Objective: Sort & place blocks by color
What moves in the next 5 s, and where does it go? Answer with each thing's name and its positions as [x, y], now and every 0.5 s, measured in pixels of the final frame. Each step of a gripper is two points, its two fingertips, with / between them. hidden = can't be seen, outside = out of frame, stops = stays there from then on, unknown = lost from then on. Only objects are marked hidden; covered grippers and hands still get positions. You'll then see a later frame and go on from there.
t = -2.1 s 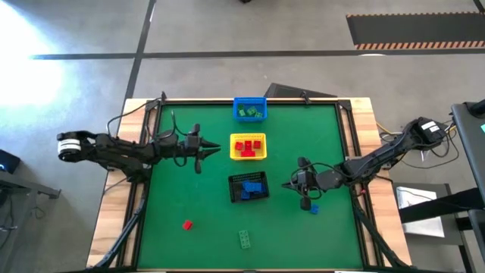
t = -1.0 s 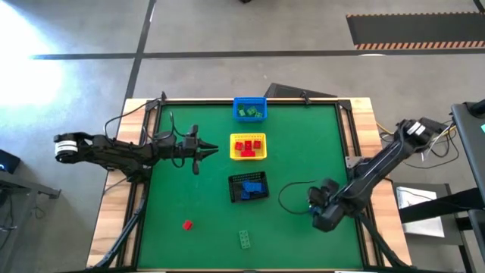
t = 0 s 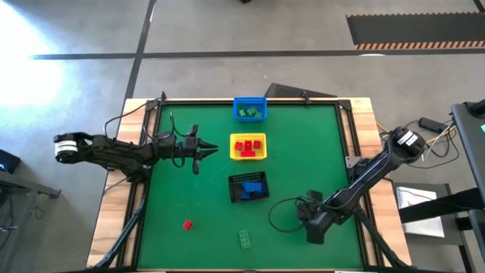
long green block: [244, 239] [244, 239] [244, 239] [244, 239] [244, 239] [244, 239] [244, 239] [244, 239] [244, 239] [244, 239] [243, 214]
robot's left gripper: [219, 148]/[219, 149] [219, 148]/[219, 149] [219, 148]/[219, 150] [219, 148]/[219, 150] [219, 150]/[219, 152] [219, 166]/[219, 168] [224, 211]/[224, 211] [242, 234]/[240, 238] [252, 235]/[243, 245] [251, 238]/[242, 247] [247, 236]/[242, 241]
robot's right gripper: [304, 224]/[304, 218] [264, 213]/[263, 206] [239, 192]/[238, 186] [239, 190]/[237, 181] [259, 202]/[259, 202] [265, 218]/[265, 217] [275, 221]/[275, 221] [284, 215]/[284, 215] stops

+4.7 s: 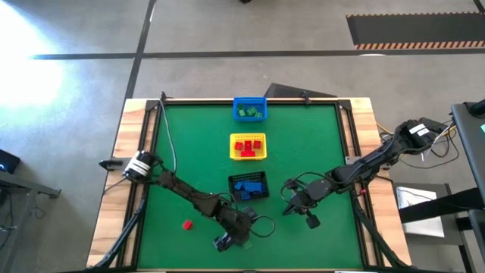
long green block: [244, 239] [243, 197] [242, 155] [244, 120] [248, 103] stops
robot's left gripper: [250, 240]/[242, 246] [245, 228]/[241, 233] [243, 161]/[242, 167] [242, 117]/[244, 122] [247, 102]/[249, 105] [247, 100]/[250, 104] [247, 94]/[250, 99] [246, 96]/[247, 97] [231, 116]/[231, 117] [224, 153]/[224, 153] [211, 179]/[211, 181]

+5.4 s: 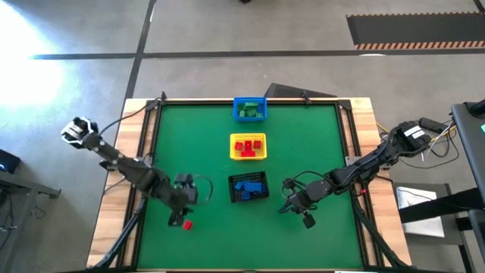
small red block: [187, 224] hidden hidden hidden [229, 174] [244, 148] [245, 144] stops
robot's left gripper: [196, 203]/[195, 211] [188, 219]/[191, 231] [184, 221]/[187, 229] [190, 220]/[191, 223] [233, 170]/[234, 174] [246, 148]/[248, 151] [246, 141]/[248, 146] [236, 143]/[237, 144] [215, 148]/[215, 148] [203, 152]/[203, 152] [197, 153]/[197, 153]
robot's right gripper: [279, 213]/[279, 213] [279, 213]/[279, 213] [279, 213]/[279, 213] [279, 213]/[279, 212] [279, 213]/[279, 213] [279, 213]/[279, 213] [279, 212]/[279, 212] [286, 199]/[286, 199] [297, 173]/[297, 173] [306, 166]/[306, 166] [309, 163]/[309, 163]

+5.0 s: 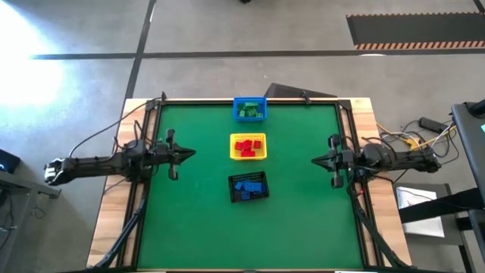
robot's right gripper: [309, 163]/[309, 163] [307, 162]/[307, 162] [306, 158]/[306, 158] [306, 154]/[306, 154] [308, 145]/[308, 145] stops

